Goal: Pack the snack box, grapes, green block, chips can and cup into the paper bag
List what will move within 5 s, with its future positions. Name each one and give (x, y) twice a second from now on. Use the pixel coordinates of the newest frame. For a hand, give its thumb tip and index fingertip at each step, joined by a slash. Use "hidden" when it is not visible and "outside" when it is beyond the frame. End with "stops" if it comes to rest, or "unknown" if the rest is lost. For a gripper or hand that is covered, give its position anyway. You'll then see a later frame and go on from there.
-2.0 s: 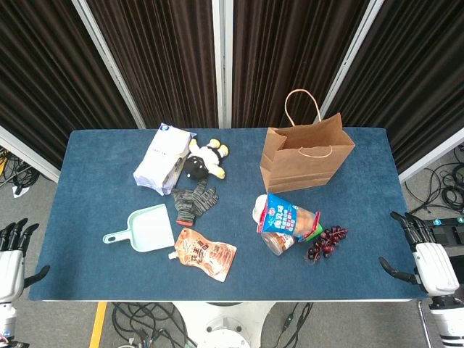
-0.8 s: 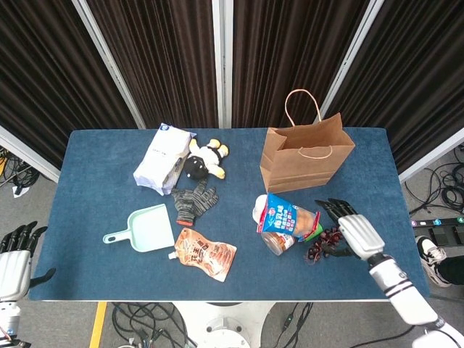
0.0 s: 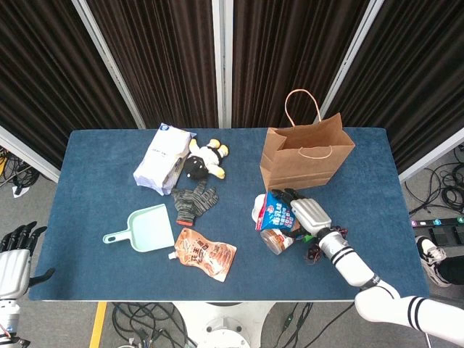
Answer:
blue snack bag: (285, 215) (281, 210) (306, 173) (332, 114) (322, 106) (313, 109) (311, 119) hidden hidden hidden hidden
right robot hand: (282, 231)/(272, 191) (280, 220)/(272, 189) (314, 193)/(306, 149) (335, 131)/(340, 87) (322, 118)/(330, 82) (314, 120)/(323, 86) (313, 130)/(322, 96) (323, 148)/(331, 110) (355, 208)/(351, 170) (346, 252)/(333, 215) (331, 254)/(321, 221)

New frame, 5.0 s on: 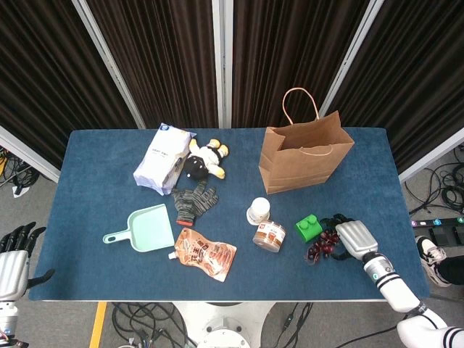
dark red grapes: (326, 243) (323, 246) (320, 249) (332, 238) (346, 214) (353, 163) (349, 114) (324, 130) (314, 144) stops
green block: (309, 228) (307, 231) (300, 233) stops
right robot hand: (331, 254)/(321, 221) (327, 255)/(319, 225) (321, 258)/(312, 231) (330, 247)/(322, 223) (345, 223)/(336, 198) (352, 173)/(345, 144) (347, 126)/(344, 93) (326, 138)/(320, 107) (318, 142)/(326, 99) (340, 187)/(337, 146) (334, 242)/(323, 196)

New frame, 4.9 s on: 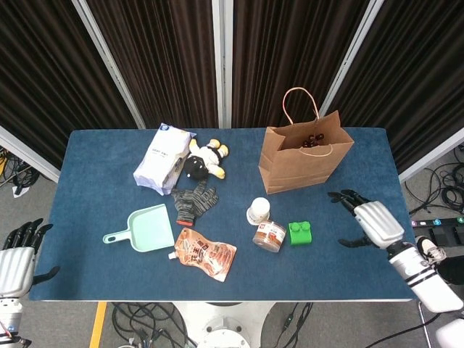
green block: (300, 233) (300, 233) (300, 232) (305, 214) (324, 167) (325, 136) (320, 124) (298, 141) (289, 149) stops
right robot hand: (339, 241)/(328, 194) (313, 246)/(299, 208) (301, 246)/(288, 216) (303, 228)/(294, 200) (321, 185)/(316, 148) (323, 155)/(321, 118) (316, 141)/(317, 105) (322, 145)/(328, 96) (322, 204)/(313, 164) (310, 248)/(281, 217) (285, 248)/(257, 223)

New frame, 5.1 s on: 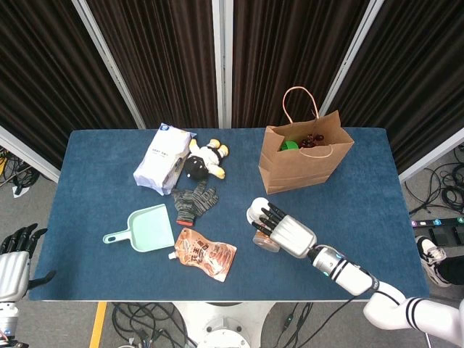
clear chips can: (270, 236) (270, 236) (269, 229) (290, 177) (323, 126) (316, 128) (308, 139) (301, 156) stops
right robot hand: (279, 247)/(252, 223) (274, 249)/(251, 231) (277, 243)/(253, 223) (301, 195)/(279, 160) (328, 145)/(325, 101) (321, 146)/(318, 105) (314, 153)/(311, 113) (317, 152)/(312, 112) (312, 177)/(299, 140) (290, 222)/(262, 187) (273, 224)/(246, 193)

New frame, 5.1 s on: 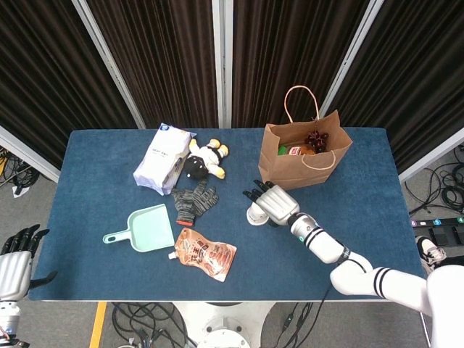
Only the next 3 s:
white paper cup: (258, 211) (256, 211) (262, 183) (303, 137) (308, 131) (290, 146) (291, 146)
right robot hand: (270, 223)/(244, 193) (264, 219)/(247, 197) (276, 199)/(261, 170) (311, 152)/(308, 120) (316, 144)/(315, 107) (315, 149)/(311, 101) (356, 195)/(357, 154)

